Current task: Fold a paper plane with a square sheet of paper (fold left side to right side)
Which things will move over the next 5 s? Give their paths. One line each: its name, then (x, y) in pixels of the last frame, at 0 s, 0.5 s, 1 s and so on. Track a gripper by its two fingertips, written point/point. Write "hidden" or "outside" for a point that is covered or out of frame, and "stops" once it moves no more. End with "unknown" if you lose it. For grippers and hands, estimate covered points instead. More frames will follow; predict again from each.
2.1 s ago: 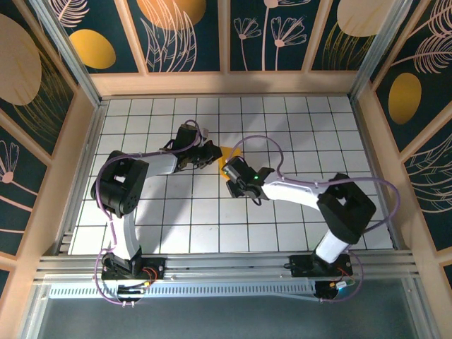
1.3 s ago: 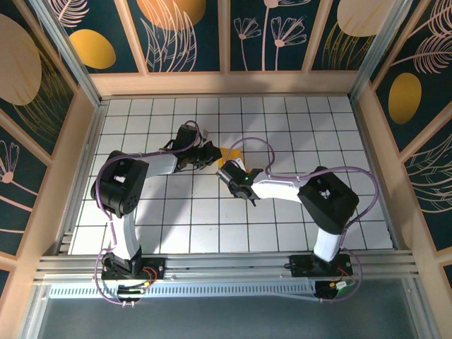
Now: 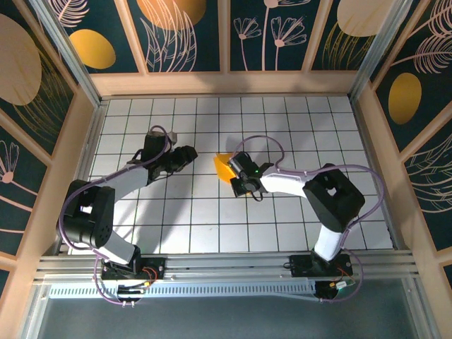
robot's left gripper: (191, 159)/(196, 154) (197, 172)/(203, 168) (213, 177)/(219, 173) (220, 175)/(227, 171) stops
robot's right gripper: (240, 185)/(240, 185) (236, 186)/(236, 186) (234, 187)/(234, 187) (234, 189)/(234, 189) (233, 189)/(234, 189) (233, 190)/(233, 190) (231, 189)/(234, 189) (234, 177)/(239, 178) (231, 177)/(235, 177) (233, 179)/(234, 179) (234, 179)/(234, 179)

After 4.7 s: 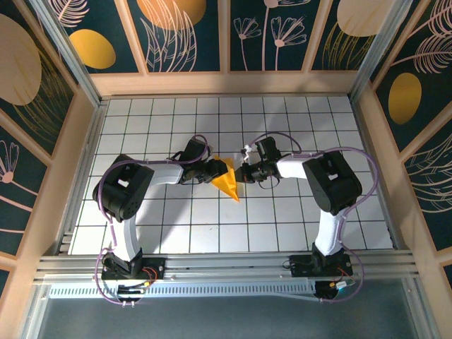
robot's left gripper: (219, 175)/(226, 172) (219, 175)/(225, 171) (219, 175)/(225, 171) (219, 175)/(225, 171) (219, 175)/(226, 171) (215, 169)/(222, 165) (227, 170)/(227, 170) (226, 174)/(226, 174) stops
robot's right gripper: (234, 179)/(234, 179) (233, 180)/(233, 180) (232, 179)/(232, 179) (233, 180)/(233, 180) (233, 180)/(233, 180) (234, 181)/(234, 181) (234, 181)/(234, 181) (234, 181)/(234, 181) (234, 180)/(236, 180) (235, 180)/(235, 180) (230, 194)/(230, 194)

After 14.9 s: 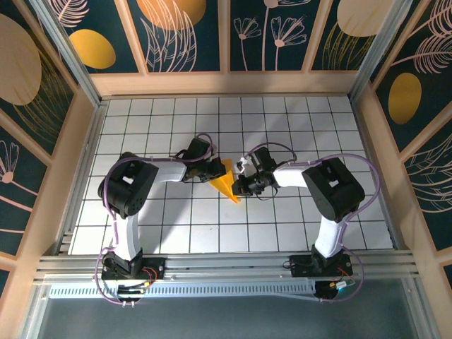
yellow paper: (223, 179) (223, 179) (223, 179) (224, 177) (224, 175) (225, 172) (225, 170) (225, 168) (227, 170) stops
robot's left gripper: (224, 173)/(224, 173) (227, 179)/(227, 179) (228, 181)/(228, 181) (228, 179)/(228, 179) (224, 170)/(224, 170) (222, 162)/(222, 162) (219, 154)/(219, 154) (203, 141)/(203, 141) (220, 157)/(220, 157) (230, 164)/(230, 164) (230, 165)/(230, 165)
robot's right gripper: (232, 194)/(232, 194) (232, 194)/(233, 194) (233, 194)/(233, 194) (233, 193)/(233, 193) (232, 191)/(232, 191) (232, 188)/(232, 188) (232, 186)/(232, 186) (232, 185)/(232, 185) stops

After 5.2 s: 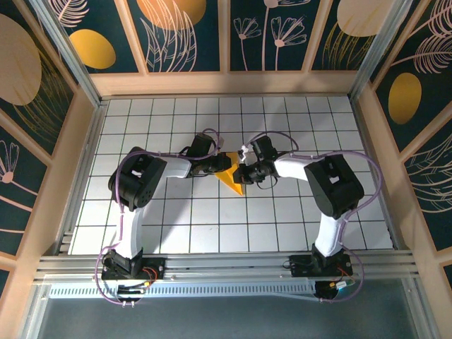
yellow paper: (229, 172) (229, 172) (229, 172) (229, 172) (229, 172) (229, 172) (229, 172) (228, 171) (228, 171) (232, 159) (237, 141)
robot's left gripper: (230, 164)/(230, 164) (230, 164)/(230, 164) (230, 164)/(230, 164) (229, 164)/(229, 164) (229, 164)/(229, 164) (229, 164)/(229, 164) (229, 164)/(229, 164) (228, 157)/(232, 156) (207, 155)/(215, 153) (200, 159)/(210, 156) (207, 146)/(212, 143)
robot's right gripper: (233, 181)/(233, 181) (230, 176)/(230, 176) (231, 178)/(231, 178) (234, 185)/(234, 185) (236, 190)/(236, 190) (237, 193)/(237, 193) (239, 197)/(239, 197) (244, 179)/(250, 179) (234, 171)/(239, 171) (234, 171)/(234, 171) (241, 144)/(241, 144)

